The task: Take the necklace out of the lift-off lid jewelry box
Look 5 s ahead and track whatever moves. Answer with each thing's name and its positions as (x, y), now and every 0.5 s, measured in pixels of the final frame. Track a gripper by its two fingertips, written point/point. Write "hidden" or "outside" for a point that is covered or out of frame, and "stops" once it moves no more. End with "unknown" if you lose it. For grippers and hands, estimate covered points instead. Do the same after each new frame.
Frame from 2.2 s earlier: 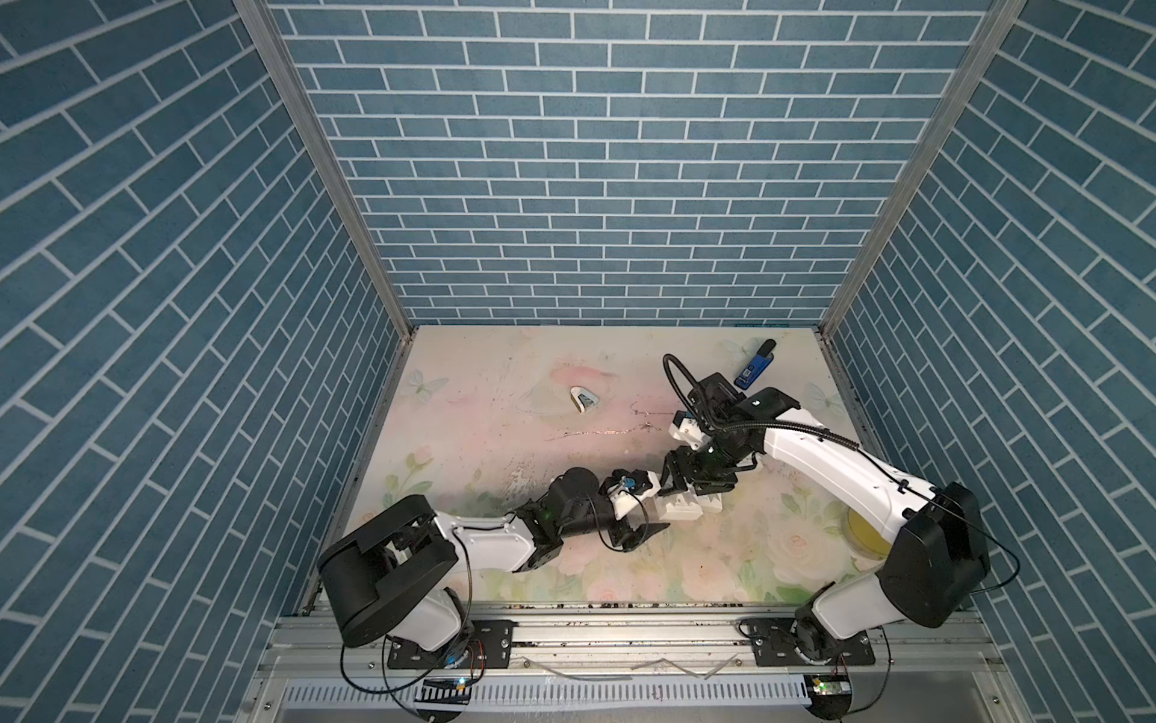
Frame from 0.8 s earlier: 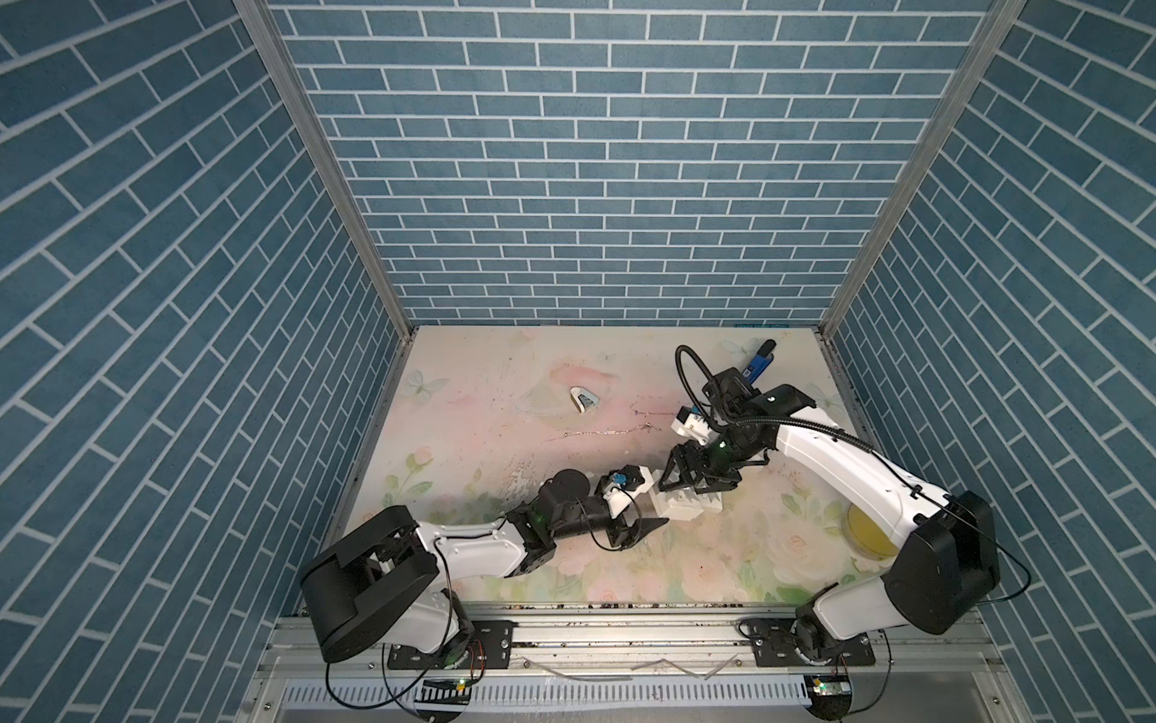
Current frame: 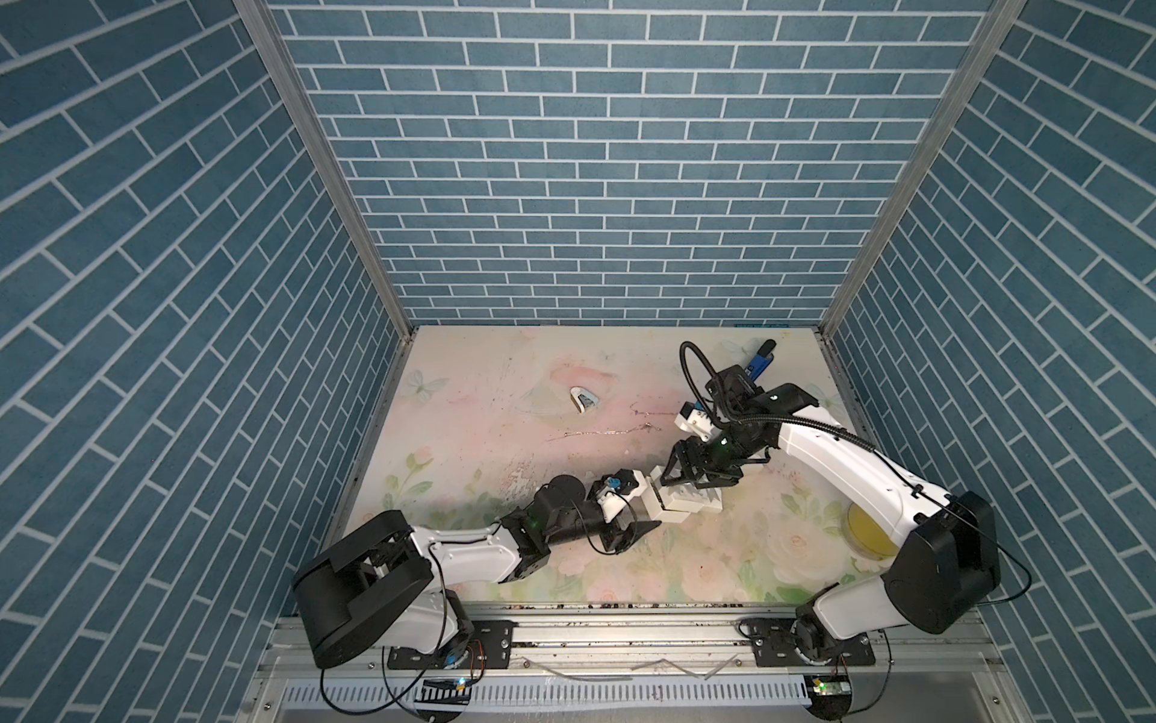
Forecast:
white jewelry box base: (667, 501) (652, 496) (639, 491) (628, 496) (630, 496) (647, 481) (648, 478) (648, 479) (651, 479) (635, 489) (618, 499)
grey square foam insert: (665, 497) (652, 493) (639, 489) (628, 492) (630, 493) (648, 479) (650, 476) (650, 475) (652, 477) (635, 486) (618, 495)
thin silver necklace: hidden (650, 493) (642, 491) (632, 494) (634, 494) (650, 481) (652, 478) (652, 477) (653, 479) (637, 488) (620, 497)
robot's left gripper: (644, 490)/(659, 523) (632, 488)/(649, 521) (616, 483)/(635, 516) (606, 488)/(625, 521) (610, 487)/(628, 520) (626, 472)/(643, 506) (627, 467)/(645, 501) (627, 470)/(644, 503) (611, 471)/(639, 513) (552, 471)/(595, 491) (546, 498)/(584, 508)
robot's right gripper: (664, 482)/(691, 486) (675, 473)/(704, 475) (663, 467)/(692, 471) (647, 461)/(683, 463) (654, 443)/(686, 446) (662, 464)/(683, 468) (664, 474)/(675, 477) (663, 476)/(664, 477) (667, 479)/(667, 479) (637, 491)/(638, 491) (630, 490)/(638, 487)

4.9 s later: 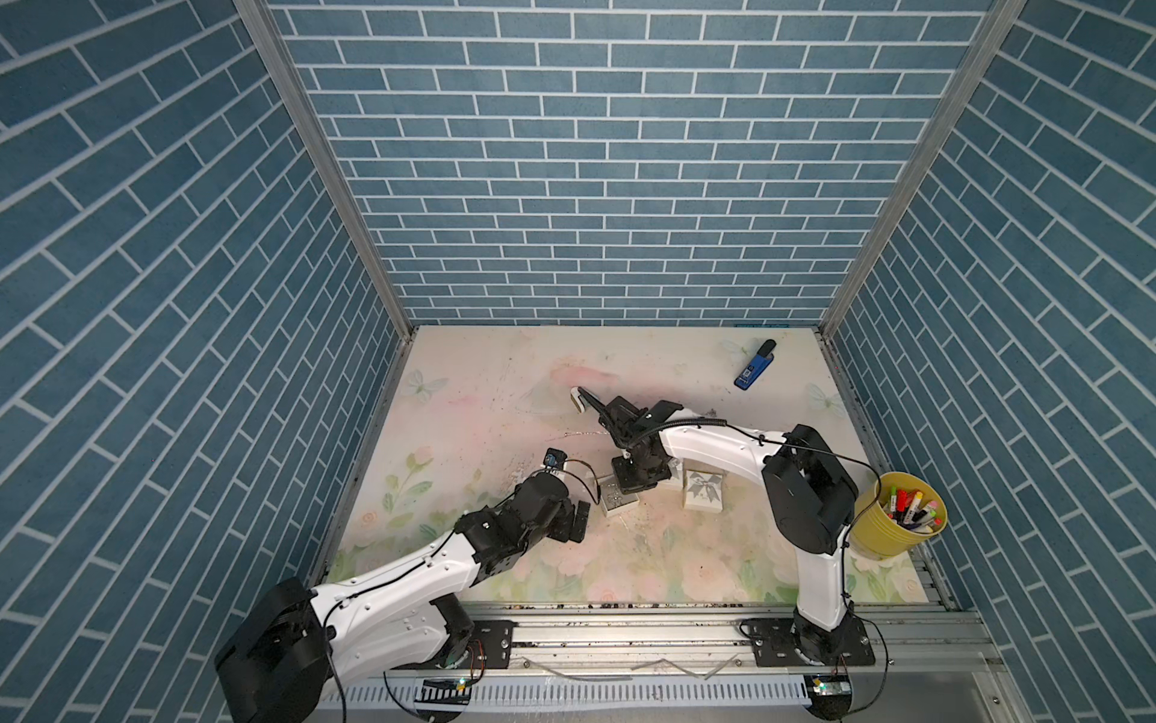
grey square foam insert: (618, 495) (618, 495) (618, 495) (619, 494) (621, 493) (622, 493) (623, 494) (622, 495) (621, 491) (623, 472) (627, 461)
robot's left gripper: (546, 494)/(588, 507) (560, 508)/(585, 508) (567, 508)/(589, 507) (568, 506)/(590, 505) (574, 505)/(594, 503) (584, 505)/(601, 502) (586, 506)/(602, 502) (585, 501)/(603, 499) (586, 498)/(604, 496) (598, 477)/(613, 481) (613, 469)/(623, 472)
robot's right gripper: (632, 489)/(634, 489) (622, 490)/(638, 485) (611, 495)/(631, 489) (608, 500)/(631, 493) (615, 500)/(622, 498) (618, 503)/(621, 502) (618, 496)/(620, 495) (619, 499)/(622, 498) (619, 496)/(622, 495) (620, 471)/(623, 470) (624, 461)/(627, 461)

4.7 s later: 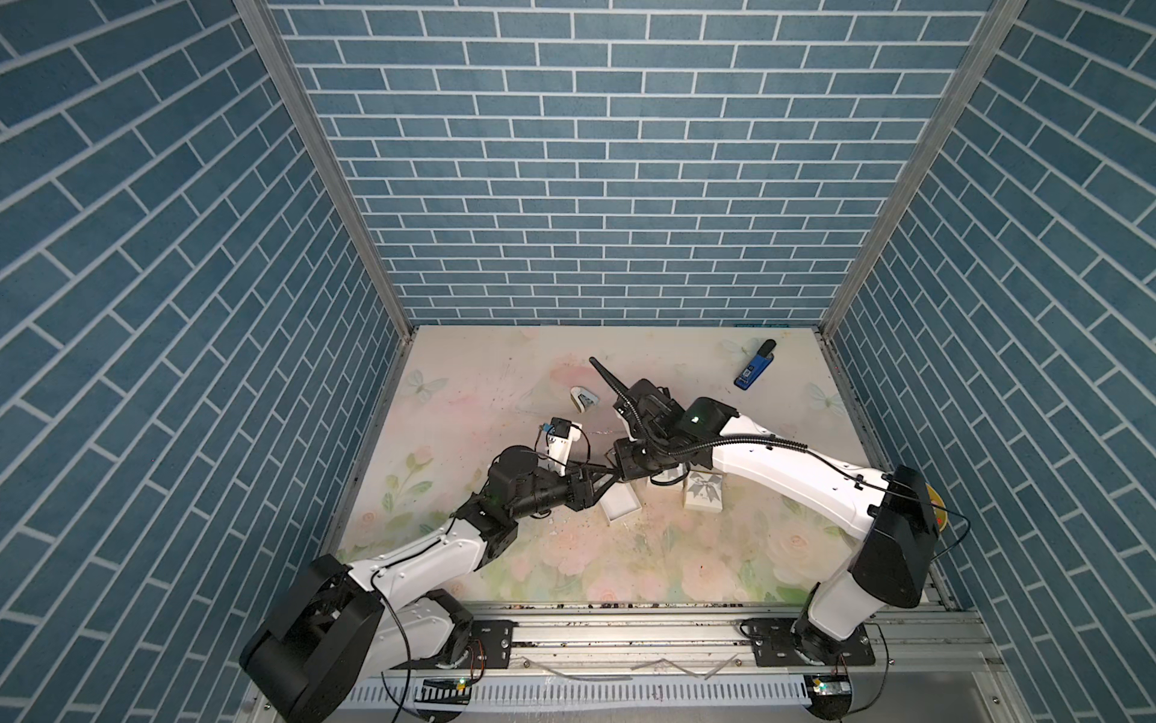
grey square foam insert: (625, 465) (629, 459) (632, 455) (632, 450) (632, 437) (619, 424) (606, 411) (603, 408) (600, 408) (598, 410) (599, 430)
thin silver necklace: hidden hidden hidden (634, 450) (632, 436) (622, 424) (611, 413) (609, 410) (607, 412) (614, 418) (618, 413)
robot's left gripper: (607, 470)/(619, 474) (614, 468)/(623, 471) (624, 466)/(625, 466) (626, 461)/(627, 461) (620, 452)/(620, 452) (602, 440)/(602, 440) (595, 424)/(595, 424) (594, 424)/(594, 424) (590, 424)/(590, 424) (587, 426)/(587, 426) (583, 447)/(583, 447)
robot's right gripper: (622, 466)/(625, 465) (624, 461)/(627, 460) (627, 457)/(630, 456) (628, 453)/(633, 452) (620, 449)/(638, 446) (637, 444)/(657, 439) (620, 449)/(640, 440) (606, 443)/(624, 433) (614, 436)/(616, 435) (625, 438)/(627, 437) (633, 405)/(634, 404)

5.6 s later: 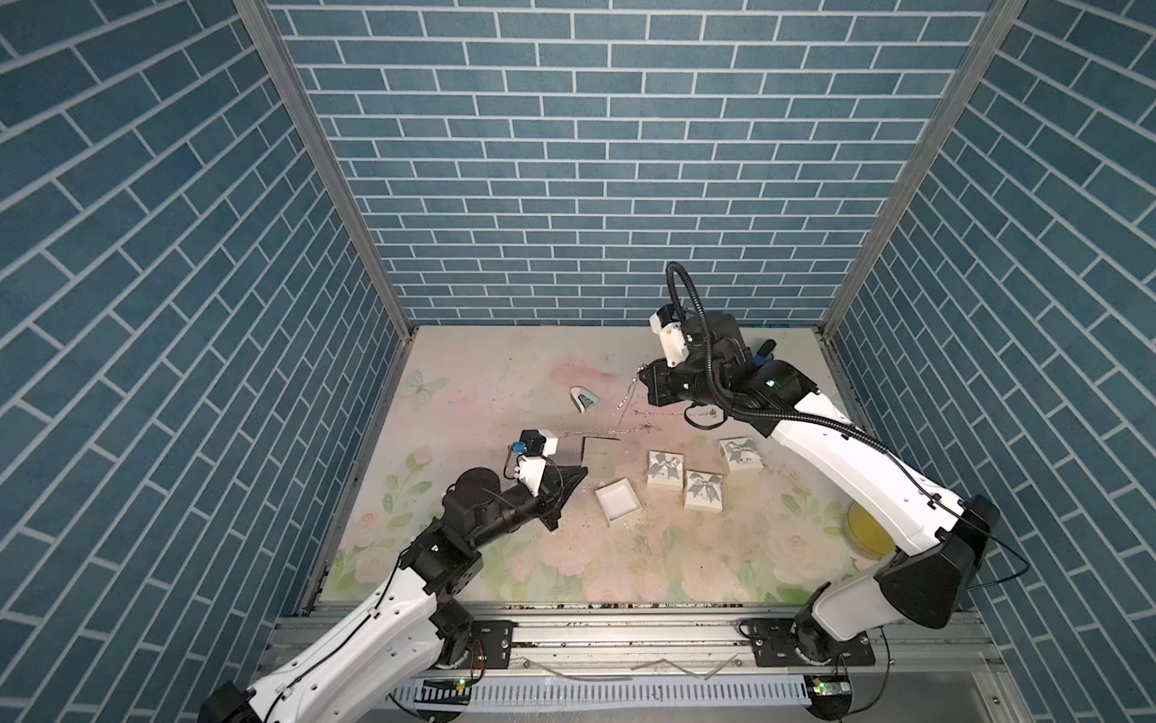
grey square foam insert: (600, 454) (556, 455) (513, 457) (470, 459) (465, 463) (467, 466) (476, 469) (488, 471) (500, 474) (526, 459) (582, 436)
thin silver necklace: (623, 408) (589, 433) (555, 458) (520, 483) (514, 493) (518, 488) (522, 476) (527, 465) (531, 454) stops
robot's left gripper: (587, 471)/(587, 471) (558, 476)/(558, 476) (494, 474)/(494, 474) (470, 480)/(470, 480) (466, 483)/(466, 483) (467, 485)/(467, 485) (479, 487)/(479, 487) (499, 489)/(499, 489) (510, 485)/(510, 486) (536, 471)/(536, 471) (576, 455)/(576, 455)
robot's right gripper: (642, 374)/(643, 373) (633, 375)/(635, 375) (579, 417)/(581, 416) (530, 459)/(532, 458) (502, 480)/(503, 480) (510, 480)/(511, 479) (526, 448)/(527, 448) (534, 426)/(539, 425) (536, 399)/(551, 394) (578, 401)/(596, 396) (597, 434)/(616, 430)

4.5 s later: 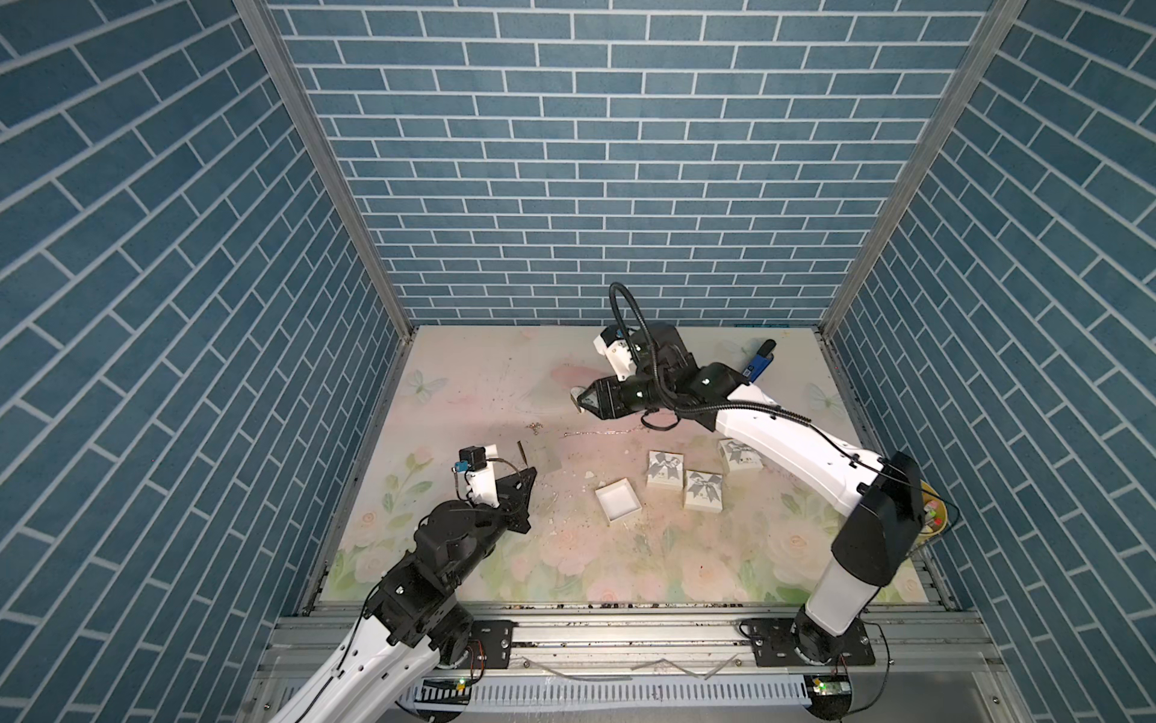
grey square foam insert: (526, 459) (582, 436) (592, 433) (597, 440) (606, 453) (614, 466) (612, 488) stops
robot's left gripper: (536, 471)/(536, 471) (576, 455)/(576, 455) (591, 448)/(591, 448) (590, 451)/(590, 451) (589, 456)/(594, 458) (566, 467)/(580, 468) (569, 497)/(580, 495) (578, 503)/(585, 501) stops
robot's right gripper: (578, 401)/(596, 396) (597, 434)/(616, 430) (594, 431)/(610, 430) (601, 425)/(602, 426) (608, 436)/(608, 436) (623, 457)/(623, 457) (621, 476)/(621, 476) stops

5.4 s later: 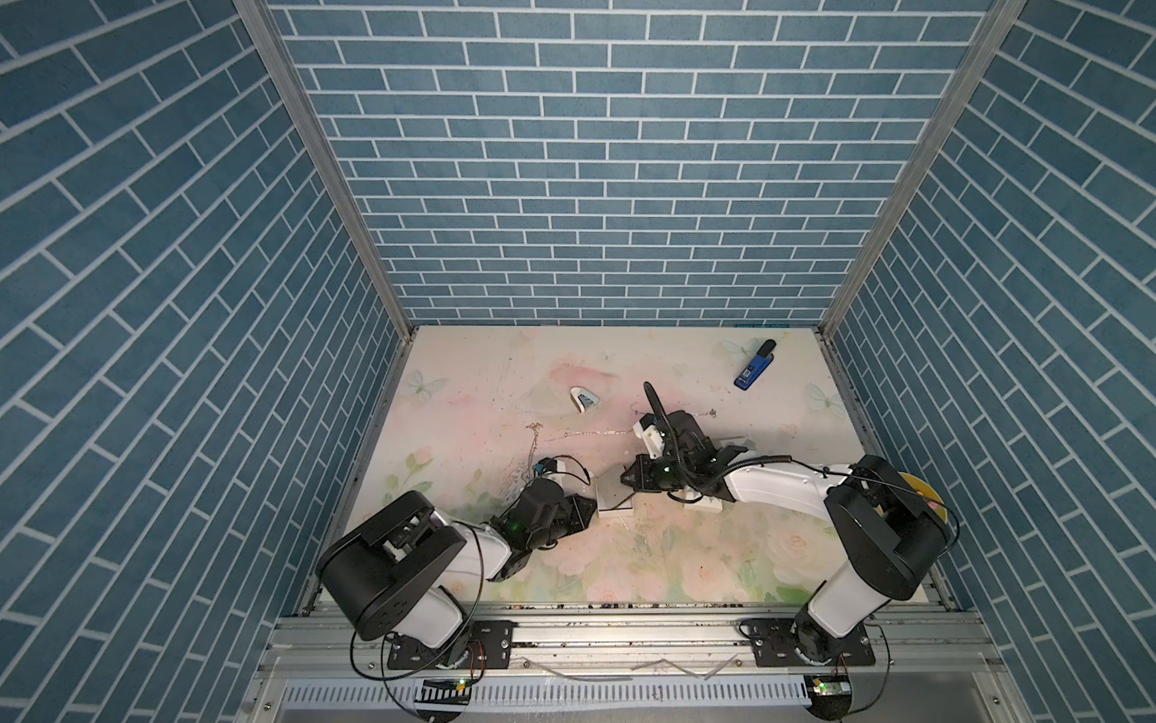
robot's left gripper: (591, 507)/(596, 505) (597, 507)/(601, 506) (590, 503)/(597, 502) (588, 491)/(596, 490) (588, 497)/(596, 496) (588, 497)/(597, 497) (587, 497)/(595, 496) (581, 502)/(590, 501) (578, 502)/(588, 501) (584, 482)/(599, 481) (613, 474)/(634, 479)
robot's right gripper: (622, 479)/(622, 479) (618, 488)/(621, 489) (617, 486)/(637, 487) (627, 482)/(650, 480) (630, 487)/(644, 484) (621, 502)/(637, 499) (616, 490)/(631, 486) (609, 496)/(625, 492) (604, 497)/(622, 491) (620, 461)/(650, 456) (651, 457)/(685, 457)

